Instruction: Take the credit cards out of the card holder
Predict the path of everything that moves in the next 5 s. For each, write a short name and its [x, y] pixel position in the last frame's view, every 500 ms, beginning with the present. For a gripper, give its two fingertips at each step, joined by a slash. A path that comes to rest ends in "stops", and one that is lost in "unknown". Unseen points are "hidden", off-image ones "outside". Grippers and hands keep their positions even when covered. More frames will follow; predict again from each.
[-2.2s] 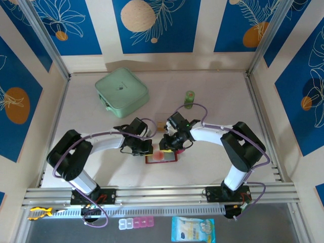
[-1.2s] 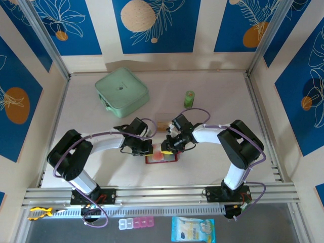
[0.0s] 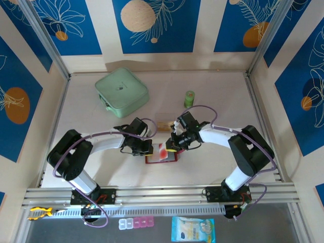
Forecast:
white card with red circles: [163, 151] [167, 141] [169, 125] [168, 111] [166, 116] hidden hidden hidden hidden [165, 117] [165, 117]
robot's left gripper: [153, 153]/[153, 153] [153, 152]/[154, 152] [152, 148]/[152, 148] [147, 146]/[147, 146] [143, 148]/[143, 148] [143, 148]/[143, 148] [145, 148]/[145, 147] [146, 148]/[146, 148] [147, 143]/[147, 143] [146, 147]/[146, 147] [148, 150]/[148, 150]
robot's right gripper: [169, 144]/[170, 144] [174, 135]/[175, 135] [179, 120]/[179, 120] [175, 105]/[175, 105] [175, 109]/[176, 107] [175, 104]/[176, 101] [173, 108]/[175, 107] [164, 127]/[164, 127] [163, 133]/[164, 133] [159, 142]/[161, 143] [156, 143]/[159, 144]

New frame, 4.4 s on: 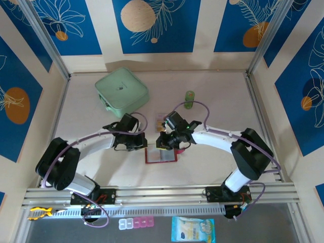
robot's left gripper: [147, 144]/[147, 144] [148, 149]/[148, 149] [148, 151]/[148, 151] [147, 152]/[147, 152] [146, 152]/[146, 152] [146, 152]/[146, 152] [144, 150]/[145, 150] [149, 148]/[153, 146] [152, 149]/[154, 148] [157, 145]/[161, 144] [167, 145]/[171, 143]
robot's right gripper: [160, 141]/[161, 141] [157, 143]/[159, 144] [155, 142]/[158, 143] [155, 147]/[158, 148] [156, 147]/[160, 148] [159, 146]/[162, 147] [160, 147]/[163, 148] [159, 146]/[161, 148] [158, 146]/[161, 147] [165, 139]/[169, 141] [176, 137]/[181, 139]

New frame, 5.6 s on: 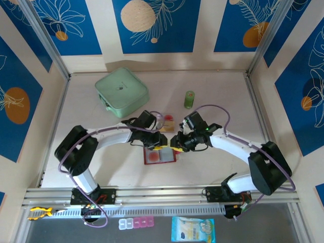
robot's left gripper: [163, 146]/[168, 144] [151, 149]/[151, 149] [149, 153]/[149, 152] stops
robot's right gripper: [174, 141]/[178, 143] [163, 146]/[165, 146] [160, 147]/[163, 147] [159, 146]/[162, 147] [159, 148]/[162, 148] [159, 148]/[162, 149] [159, 148]/[162, 148] [159, 147]/[161, 148] [159, 146]/[161, 147] [162, 145]/[163, 145] [162, 145]/[165, 145]

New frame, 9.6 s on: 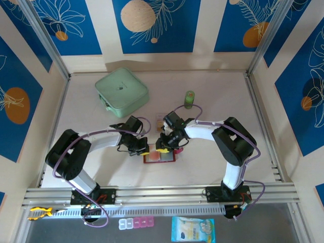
white card with red circles: [154, 153] [154, 153] [154, 153] [154, 153] [158, 150] [163, 146] [168, 131] [167, 115] [166, 113] [166, 116] hidden
robot's left gripper: [149, 151]/[149, 151] [149, 151]/[149, 151] [149, 152]/[149, 151] [149, 152]/[149, 151] [149, 152]/[149, 152] [149, 152]/[149, 152] [147, 148]/[148, 148] [143, 147]/[143, 147] [141, 148]/[142, 148] [143, 149]/[143, 149] [145, 150]/[145, 150]
robot's right gripper: [160, 145]/[164, 146] [159, 145]/[163, 146] [160, 145]/[163, 147] [160, 145]/[161, 145] [166, 144]/[166, 144] [170, 140]/[170, 140] [176, 125]/[177, 125] [175, 104]/[175, 104] [174, 108]/[175, 107] [174, 104]/[174, 103] [164, 121]/[164, 120]

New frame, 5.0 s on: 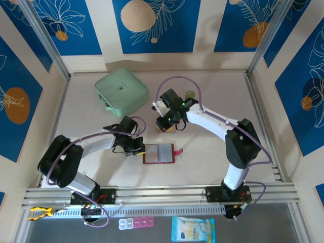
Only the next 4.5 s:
robot's left gripper: [145, 150]/[145, 150] [145, 152]/[145, 152] [145, 153]/[145, 153] [145, 153]/[145, 153] [144, 153]/[145, 153] [147, 148]/[149, 147] [149, 150]/[152, 148] [152, 149]/[154, 148] [154, 148]/[157, 146] [162, 145]/[167, 143]
robot's right gripper: [164, 120]/[164, 120] [156, 138]/[156, 138] [153, 146]/[157, 146] [156, 147]/[160, 148] [159, 147]/[163, 148] [159, 148]/[162, 149] [160, 148]/[162, 149] [160, 148]/[162, 149] [162, 140]/[165, 141] [178, 135]/[182, 136]

